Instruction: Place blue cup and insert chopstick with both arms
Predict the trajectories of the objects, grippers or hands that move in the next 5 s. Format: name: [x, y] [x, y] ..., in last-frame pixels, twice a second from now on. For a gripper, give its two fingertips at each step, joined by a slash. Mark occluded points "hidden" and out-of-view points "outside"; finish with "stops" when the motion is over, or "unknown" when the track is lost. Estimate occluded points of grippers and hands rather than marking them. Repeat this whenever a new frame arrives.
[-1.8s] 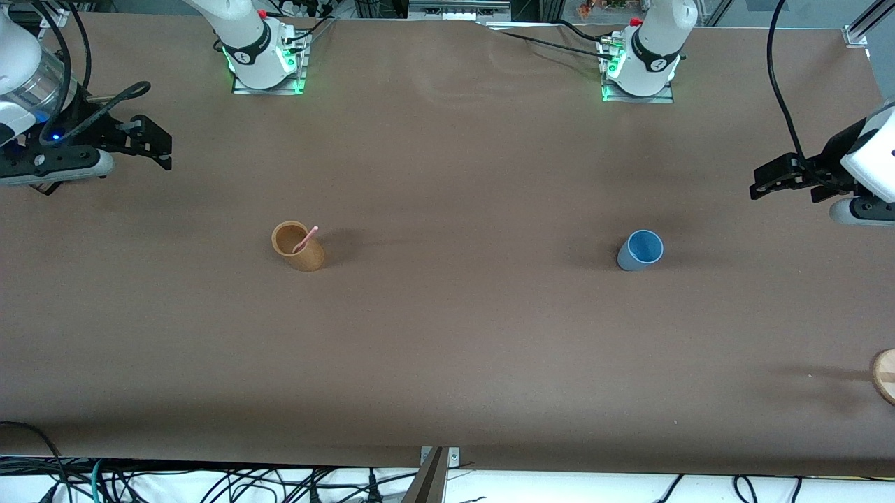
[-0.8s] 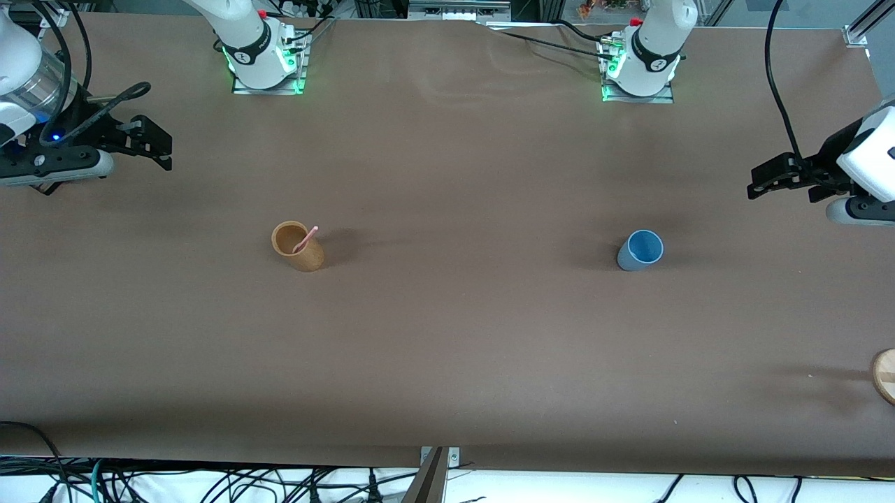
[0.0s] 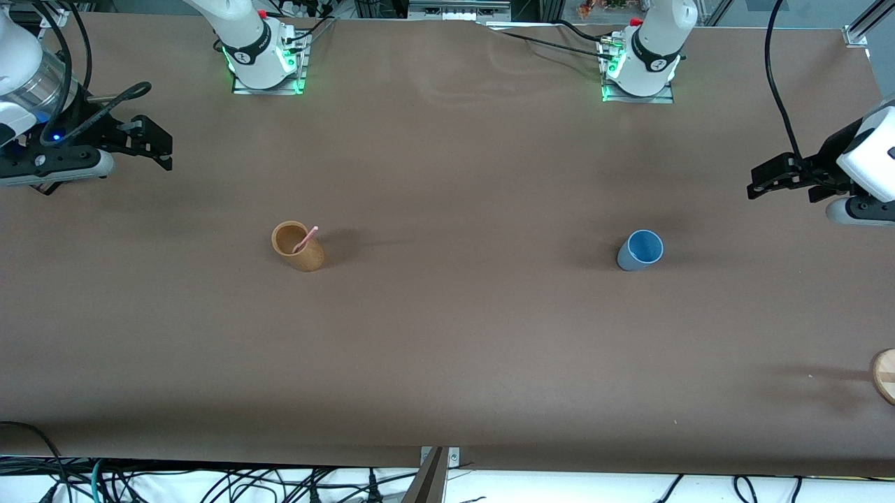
robot's left gripper: [751, 193]/[808, 196] [750, 193]/[807, 197] [750, 194]/[807, 197] [750, 195]/[806, 198] [740, 201]/[795, 204] [682, 239]/[730, 244] [621, 255]/[664, 259] [615, 248]/[655, 252] [609, 246]/[647, 248] [608, 253]/[636, 254] [622, 255]/[624, 255]
robot's right gripper: [108, 173]/[168, 166] [113, 173]/[172, 166] [113, 173]/[173, 165] [115, 174]/[174, 166] [144, 188]/[197, 173] [242, 234]/[283, 211] [290, 252]/[321, 223] [298, 261]/[324, 231] [302, 258]/[321, 234] [310, 251]/[316, 243] [305, 252]/[307, 249]

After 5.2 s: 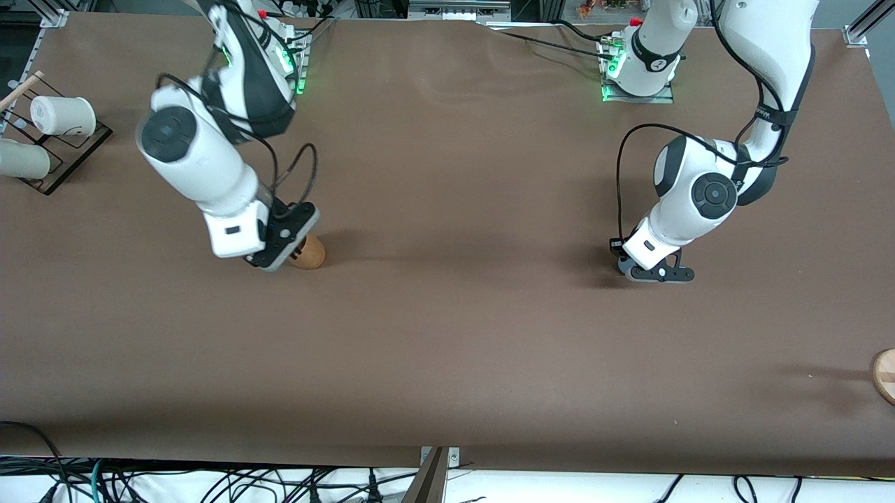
blue cup: [640, 250] hidden [498, 247] hidden hidden [477, 245] stops
pink chopstick: hidden hidden hidden [255, 238] [279, 231] [342, 209] [430, 216] [476, 241] [479, 246] [477, 254] [471, 254]
robot's left gripper: [622, 258]/[624, 258] [536, 252]/[538, 252] [467, 248]/[469, 248] [457, 250]/[469, 249] [444, 247]/[482, 244] [508, 238]/[555, 238] [664, 232]/[719, 231] [773, 192]/[831, 191] [752, 179]/[807, 179] [748, 180]/[803, 180] [745, 179]/[799, 181]
robot's right gripper: [292, 256]/[294, 253] [259, 243]/[262, 240] [252, 246]/[256, 243] [254, 246]/[257, 243] [279, 238]/[282, 235] [342, 213]/[345, 210] [436, 225]/[439, 223] [478, 243]/[481, 240] [482, 244]/[485, 242] [472, 256]/[491, 244] [380, 270]/[425, 253]

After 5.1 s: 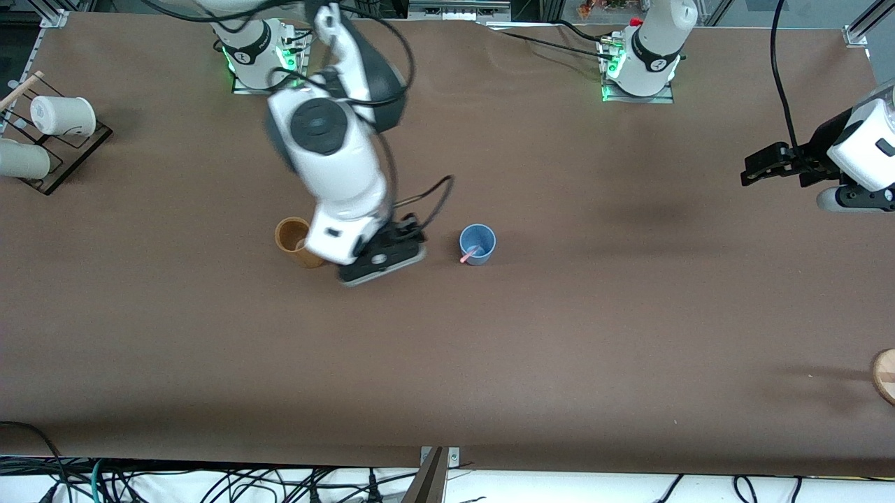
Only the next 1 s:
robot's right gripper: [364, 271]/[409, 254] [232, 256]/[281, 241] [159, 191]/[211, 178]

